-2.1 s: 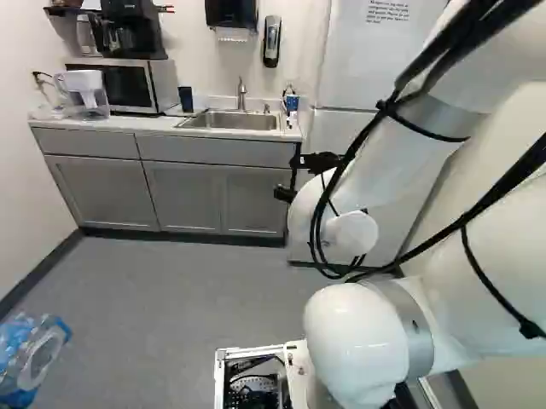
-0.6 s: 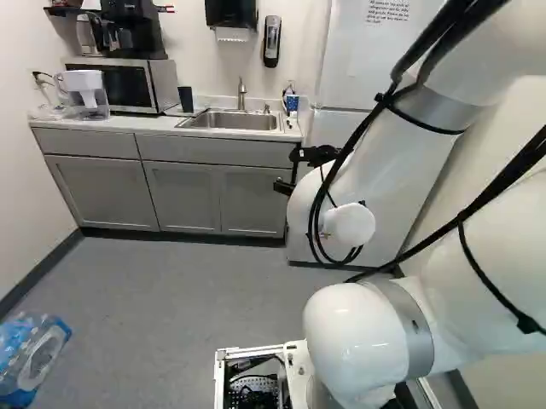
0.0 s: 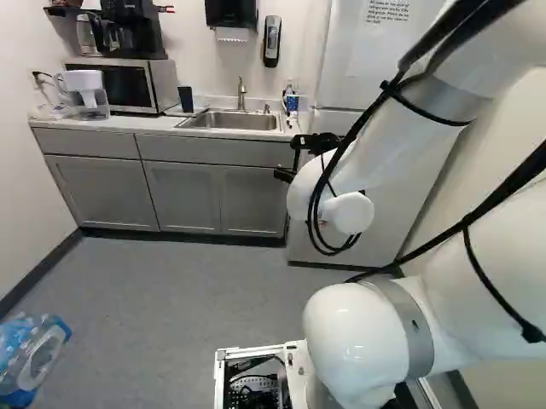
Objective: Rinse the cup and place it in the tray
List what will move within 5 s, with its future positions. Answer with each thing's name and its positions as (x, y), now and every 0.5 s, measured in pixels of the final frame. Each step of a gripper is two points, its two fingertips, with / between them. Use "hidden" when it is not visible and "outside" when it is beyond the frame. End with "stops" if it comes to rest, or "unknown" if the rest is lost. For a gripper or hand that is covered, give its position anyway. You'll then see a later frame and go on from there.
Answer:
black robot gripper: (277, 169)/(325, 172) (277, 157)/(325, 160) (276, 146)/(323, 149) (273, 135)/(321, 139) (271, 125)/(319, 128) (268, 116)/(316, 120) (265, 109)/(313, 112) (262, 103)/(310, 105) (259, 98)/(307, 100) stops

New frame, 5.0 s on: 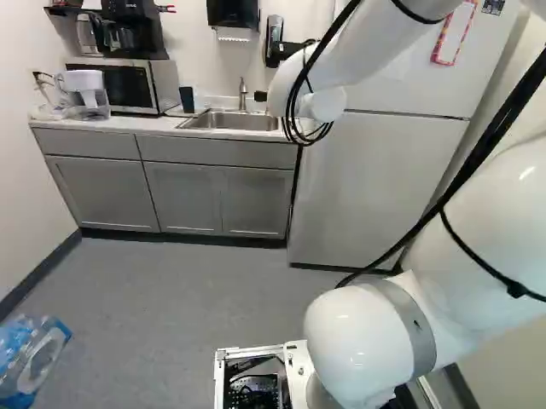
dark blue cup: (187, 100) (184, 101) (185, 104) (201, 107) (222, 110) (238, 112) (237, 114) (236, 116) stops
metal faucet handle: (242, 84) (242, 84) (245, 84) (258, 86) hidden hidden hidden hidden hidden hidden hidden

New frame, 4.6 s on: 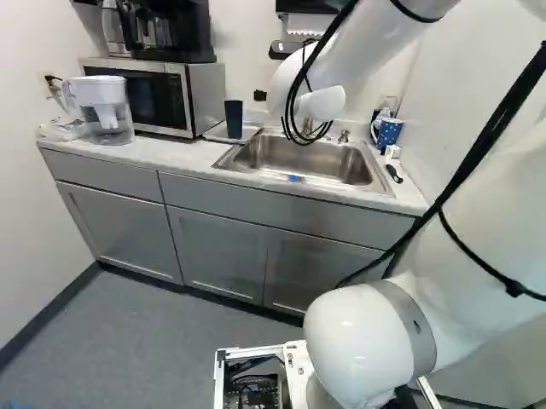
black robot gripper: (257, 95)/(305, 97) (258, 88)/(303, 91) (262, 86)/(305, 89) (269, 86)/(309, 89) (276, 88)/(314, 91) (278, 89)/(314, 92) (279, 88)/(315, 90) (281, 86)/(317, 88) (283, 85)/(318, 88) (286, 85)/(322, 88) (292, 87)/(330, 89)

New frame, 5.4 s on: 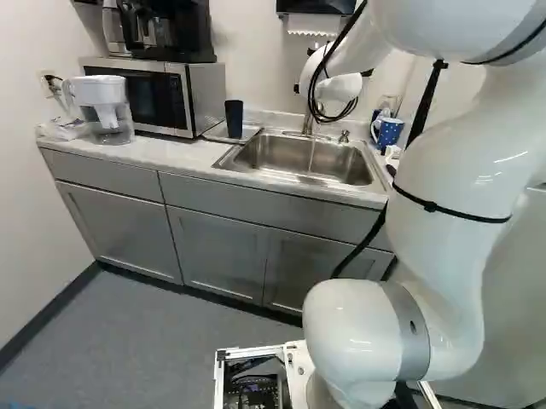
black robot gripper: (296, 89)/(335, 91) (300, 97)/(341, 101) (302, 112)/(344, 116) (302, 126)/(345, 131) (298, 131)/(342, 137) (293, 132)/(336, 137) (288, 132)/(331, 137) (276, 131)/(320, 137) (263, 130)/(306, 134) (249, 127)/(292, 131) (238, 120)/(280, 124)

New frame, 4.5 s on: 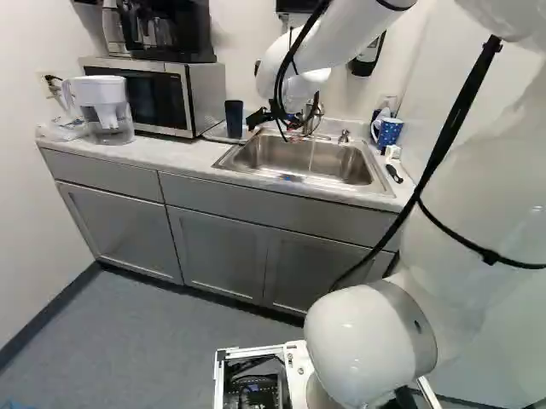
black robot gripper: (249, 127)/(292, 131) (238, 120)/(280, 124) (228, 114)/(268, 118) (217, 107)/(256, 111) (216, 108)/(254, 112) (216, 110)/(253, 113) (217, 112)/(253, 116) (219, 115)/(252, 118) (221, 118)/(249, 121) (224, 120)/(247, 122) (228, 119)/(246, 121)

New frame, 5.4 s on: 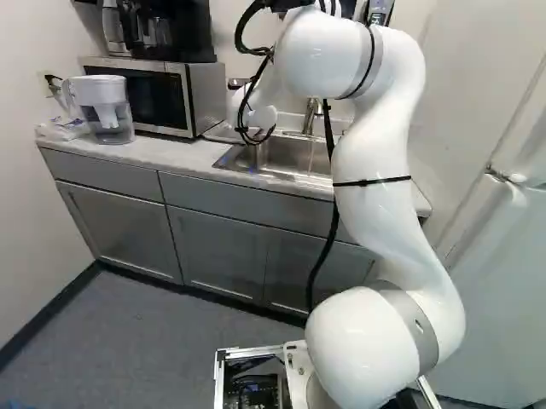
dark blue cup: (241, 112) (253, 108) (264, 111) (272, 121) (280, 129) (289, 133) (299, 138) (311, 141) stops
black robot gripper: (233, 113)/(251, 115) (244, 109)/(262, 111) (255, 112)/(274, 113) (263, 122)/(281, 123) (271, 130)/(289, 131) (280, 134)/(298, 136) (289, 139)/(308, 140) (302, 141)/(322, 144) stops

